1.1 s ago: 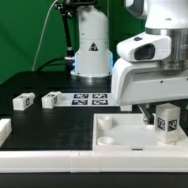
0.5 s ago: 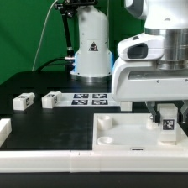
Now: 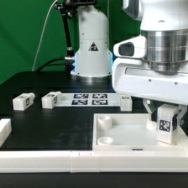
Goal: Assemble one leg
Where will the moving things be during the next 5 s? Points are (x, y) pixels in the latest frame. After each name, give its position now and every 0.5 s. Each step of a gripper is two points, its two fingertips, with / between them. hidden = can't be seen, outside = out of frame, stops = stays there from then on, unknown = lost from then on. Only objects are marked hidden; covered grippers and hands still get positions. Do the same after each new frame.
white table leg with tags: (167, 125) (165, 126) (167, 126) (168, 126) (168, 126) (167, 126) (165, 127) (165, 128) (168, 128) stops
gripper: (158, 121)/(174, 124) (157, 121)/(169, 126) (156, 118)/(177, 128) (153, 118)/(186, 125) (152, 121)/outside (153, 124)/(177, 120) (157, 123)/(173, 122) (158, 123)/(173, 126) (160, 122)/(172, 127) (162, 122)/(170, 128) (157, 119)/(186, 128)

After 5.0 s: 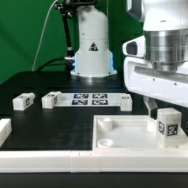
white table leg with tags: (169, 128) (169, 128) (169, 128) (169, 128) (168, 128) (168, 128) (168, 128) (168, 128) (168, 128) (166, 128) (162, 128)
white square tabletop: (140, 136) (140, 136) (140, 136) (140, 136) (140, 136) (140, 136) (140, 136) (140, 136) (140, 136) (138, 135) (134, 134)
gripper: (157, 119)/(186, 128) (152, 122)/outside (151, 125)/outside (161, 123)/(178, 124) (160, 123)/(174, 126) (162, 122)/(171, 127) (157, 120)/(183, 129) (150, 123)/(186, 125) (150, 125)/(186, 123) (156, 127)/(178, 124) (158, 126)/(175, 125)

